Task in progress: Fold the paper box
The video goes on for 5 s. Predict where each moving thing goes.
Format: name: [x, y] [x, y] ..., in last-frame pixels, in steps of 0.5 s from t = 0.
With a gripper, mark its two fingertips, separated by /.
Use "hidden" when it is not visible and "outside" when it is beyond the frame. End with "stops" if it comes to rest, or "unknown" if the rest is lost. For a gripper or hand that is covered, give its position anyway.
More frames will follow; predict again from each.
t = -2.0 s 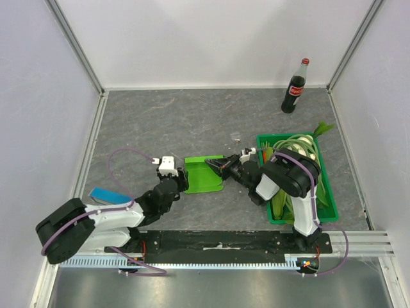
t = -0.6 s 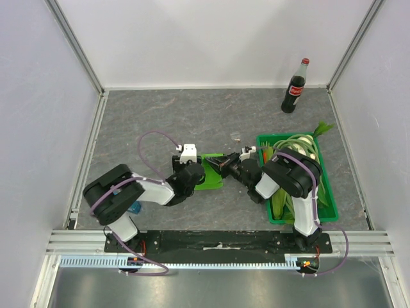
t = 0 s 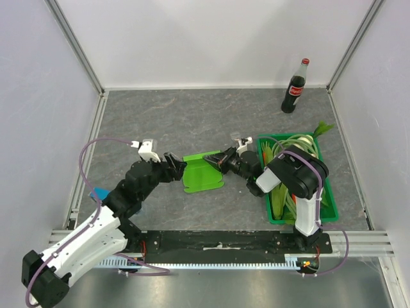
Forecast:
green paper box: [202, 171] [202, 168] [204, 166] [206, 170] [207, 170] [206, 163] [204, 162] [202, 162] [200, 165] [200, 166] [198, 169]
robot's left gripper: [171, 163]/[185, 163] [174, 159]/[187, 158] [180, 158]/[193, 159] [184, 157]/[196, 160] [178, 162]/[187, 162] [183, 153]/[188, 152] [186, 149]/[186, 149] [182, 150]/[182, 150] [181, 153]/[181, 153] [181, 153]/[181, 153] [178, 156]/[178, 156]
robot's right gripper: [204, 158]/[204, 158] [197, 154]/[197, 154] [197, 155]/[197, 155] [199, 159]/[199, 159] [207, 154]/[207, 154] [209, 148]/[209, 148] [207, 146]/[208, 147] [216, 154]/[228, 155] [216, 146]/[223, 144] [212, 149]/[219, 148] [209, 152]/[215, 153]

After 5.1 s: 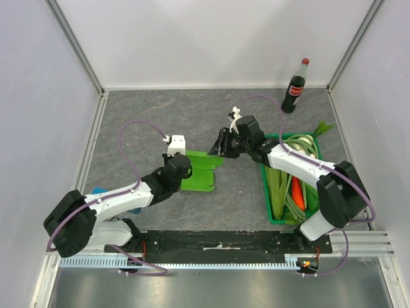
green paper box: [198, 170] [201, 175] [201, 178] stops
robot's left gripper: [178, 157]/[178, 157] [181, 163]/[181, 163] [181, 166]/[181, 166] [181, 167]/[181, 167] [181, 167]/[181, 167] [181, 167]/[181, 167] [181, 167]/[181, 167] stops
robot's right gripper: [209, 153]/[216, 154] [214, 158]/[222, 158] [213, 160]/[221, 159] [210, 159]/[217, 158] [207, 165]/[214, 164] [209, 161]/[215, 163] [215, 158]/[225, 159] [208, 159]/[215, 160] [204, 159]/[207, 160] [205, 161]/[205, 161] [214, 162]/[222, 164]

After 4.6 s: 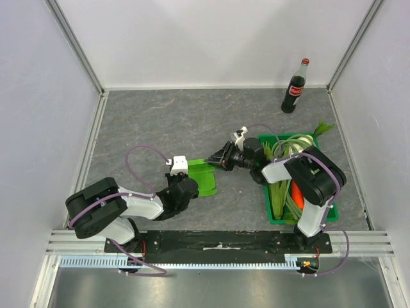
robot's right gripper: [205, 160]/[207, 162] [217, 169]/[222, 169] [216, 170]/[219, 170] [211, 168]/[214, 168] [207, 170]/[207, 170] [210, 168]/[211, 168] [216, 165]/[218, 165] [214, 165]/[220, 164] [213, 169]/[216, 168] [210, 165]/[214, 164] [208, 166]/[210, 166]

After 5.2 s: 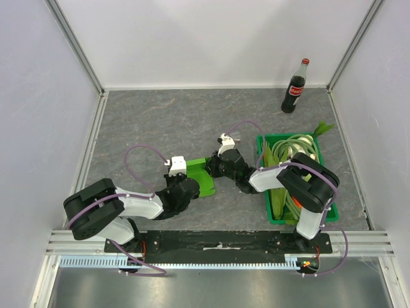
green paper box: [197, 178] [197, 178] [199, 178] [199, 178] [199, 179] [198, 180] [199, 180] [199, 180] [199, 180] [195, 173] [195, 166]
robot's left gripper: [176, 169]/[176, 169] [176, 170]/[176, 170] [177, 170]/[177, 170] [178, 170]/[178, 170] [178, 170]/[178, 170] [177, 170]/[177, 170] [178, 170]/[178, 170] [178, 170]/[178, 170] [178, 170]/[178, 170] [174, 171]/[187, 169] [181, 173]/[188, 173]
robot's right gripper: [204, 167]/[204, 167] [203, 171]/[206, 170] [227, 161]/[236, 157] [217, 159]/[222, 154] [211, 162]/[213, 160] [209, 164]/[209, 164] [217, 173]/[223, 170] [216, 165]/[219, 163] [214, 170]/[214, 170] [216, 168]/[216, 168] [220, 163]/[220, 163]

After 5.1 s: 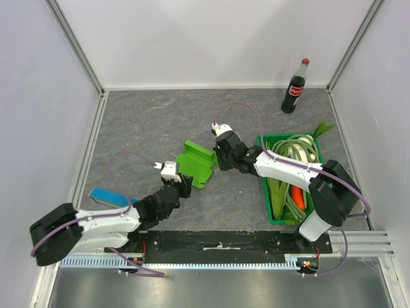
green paper box: [195, 164] [195, 167] [195, 171] [195, 175] [195, 179] [190, 161] [191, 167] [197, 168] [198, 169] [199, 169] [206, 171]
robot's left gripper: [188, 176]/[191, 176] [202, 175]/[202, 175] [208, 174]/[208, 174] [208, 175]/[208, 175] [208, 178]/[210, 178] [201, 172]/[206, 174] [164, 164]/[173, 162] [179, 159]/[187, 160] [185, 152]/[189, 153] [189, 150]/[189, 150] [193, 155]/[193, 155]
robot's right gripper: [221, 162]/[221, 162] [220, 164]/[220, 164] [215, 166]/[215, 166] [210, 167]/[211, 167] [208, 169]/[208, 169] [211, 169]/[211, 169] [214, 168]/[214, 168] [222, 166]/[222, 166] stops

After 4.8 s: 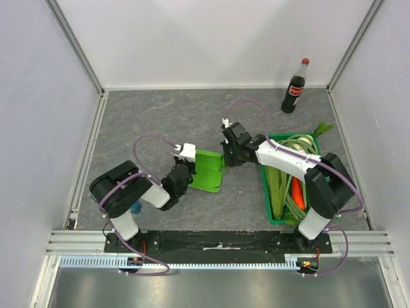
robot's left gripper: [192, 152]/[192, 152] [191, 157]/[191, 157] [189, 160]/[189, 160] stops
robot's right gripper: [225, 165]/[225, 165] [222, 167]/[222, 167] [216, 168]/[221, 165] [214, 167]/[218, 163] [212, 170]/[216, 166] [211, 171]/[213, 169] [213, 167]/[213, 166] [216, 167]/[218, 165] [214, 169]/[221, 163] [213, 161]/[218, 158] [217, 160]/[217, 160]

